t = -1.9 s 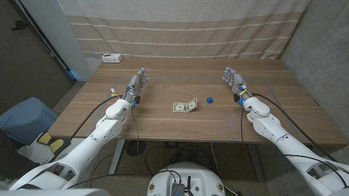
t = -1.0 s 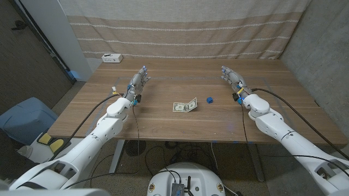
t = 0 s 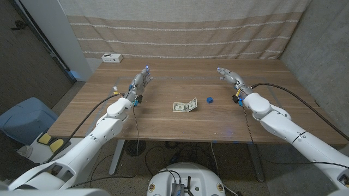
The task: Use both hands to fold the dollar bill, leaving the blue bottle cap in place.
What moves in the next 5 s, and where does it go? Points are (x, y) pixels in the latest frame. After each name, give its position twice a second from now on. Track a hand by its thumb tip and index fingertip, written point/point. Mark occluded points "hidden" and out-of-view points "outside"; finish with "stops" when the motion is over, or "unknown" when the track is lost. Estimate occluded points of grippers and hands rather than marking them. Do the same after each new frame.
left robot hand: (153, 78)/(147, 66) (154, 79)/(148, 68) (154, 81)/(149, 70) (155, 83)/(149, 71) (155, 84)/(149, 72) (155, 84)/(149, 72) (155, 85)/(149, 72) (156, 86)/(150, 73) stops
right robot hand: (220, 78)/(218, 68) (215, 75)/(214, 71) (210, 77)/(211, 73) (208, 80)/(208, 76) (204, 84)/(204, 80) (201, 88)/(201, 83) (198, 93)/(197, 87) (196, 96)/(194, 90) (193, 101)/(192, 95) (192, 103)/(191, 98) (191, 105)/(191, 101)

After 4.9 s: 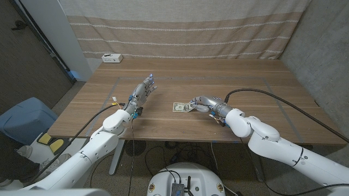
left robot hand: (157, 87)/(151, 75) (158, 88)/(152, 76) (158, 89)/(154, 77) (162, 90)/(162, 83) (165, 90)/(167, 88) (167, 88)/(170, 92) (170, 89)/(173, 94) (175, 90)/(179, 95) (178, 89)/(183, 95) (181, 88)/(187, 96) (185, 88)/(189, 97)
right robot hand: (191, 105)/(191, 101) (191, 107)/(192, 103) (192, 108)/(194, 106) stops

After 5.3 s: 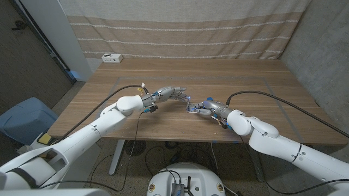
left robot hand: (186, 89)/(189, 97) (189, 92)/(191, 100) (190, 98)/(192, 103) (192, 105)/(194, 107) (193, 107)/(194, 110) (193, 108)/(195, 111) (193, 108)/(195, 112) (193, 108)/(195, 112) (193, 109)/(195, 112) (194, 108)/(194, 110) (196, 104)/(192, 107)
right robot hand: (194, 110)/(195, 107) (194, 110)/(196, 107) (196, 110)/(196, 107) (197, 110)/(196, 107) (200, 105)/(198, 103) (203, 99)/(202, 98) (200, 103)/(197, 101) (197, 107)/(194, 106) (196, 109)/(195, 107) stops

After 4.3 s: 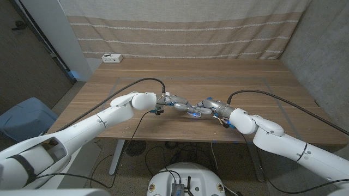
left robot hand: (193, 109)/(195, 112) (195, 106)/(193, 108) (197, 102)/(191, 105) (198, 102)/(190, 104) (195, 107)/(190, 107) (193, 111)/(189, 110) (191, 113)/(188, 113) (191, 113)/(188, 113) (191, 113)/(188, 113) (193, 111)/(189, 111) (194, 111)/(189, 111)

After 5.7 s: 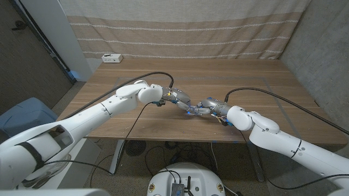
left robot hand: (194, 112)/(190, 111) (194, 111)/(190, 110) (195, 111)/(190, 109) (197, 101)/(195, 99) (194, 91)/(195, 89) (190, 84)/(192, 82) (183, 76)/(187, 70) (174, 68)/(176, 61) (167, 69)/(168, 58) (163, 71)/(163, 58) (161, 72)/(160, 59)
right robot hand: (195, 110)/(196, 107) (195, 110)/(196, 107) (195, 110)/(196, 107) (194, 109)/(195, 107) (192, 109)/(191, 107) (192, 103)/(189, 100) (193, 97)/(190, 94) (195, 90)/(193, 87) (201, 86)/(197, 81) (208, 84)/(204, 76) (212, 81)/(210, 71)

